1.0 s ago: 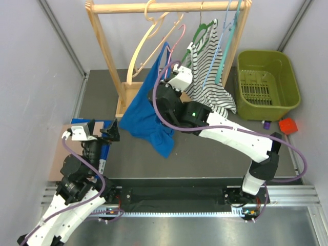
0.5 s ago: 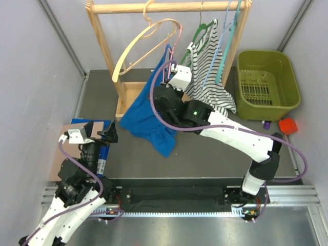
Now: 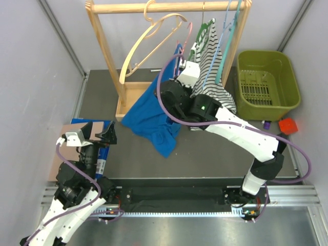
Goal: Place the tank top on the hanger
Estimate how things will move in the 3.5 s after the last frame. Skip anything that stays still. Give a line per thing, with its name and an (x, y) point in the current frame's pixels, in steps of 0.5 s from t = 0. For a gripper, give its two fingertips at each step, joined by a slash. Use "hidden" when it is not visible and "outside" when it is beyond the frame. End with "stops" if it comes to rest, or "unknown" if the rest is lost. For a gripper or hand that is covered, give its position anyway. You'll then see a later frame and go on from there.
blue tank top: (156, 108) (165, 101) (172, 93) (178, 84) (181, 82) (181, 85) (181, 87) (181, 88)
pink hanger: (179, 60) (183, 50) (187, 41) (189, 36) (186, 40) (186, 44) (185, 47) (184, 47)
wooden hanger: (149, 40) (149, 40) (149, 40) (152, 41) (155, 42) (156, 43) (156, 43) (152, 44)
robot's left gripper: (92, 121)/(112, 120) (90, 123)/(110, 123) (92, 123)/(111, 123) (93, 122)/(113, 122) (95, 122)/(115, 122) (96, 122)/(116, 122) (98, 121)/(118, 122) (103, 120)/(124, 121)
robot's right gripper: (174, 89)/(175, 89) (175, 78)/(176, 78) (178, 68)/(179, 68) (184, 59)/(185, 59) (179, 70)/(180, 70) (178, 73)/(184, 74) (178, 72)/(200, 72) (198, 121)/(215, 112)

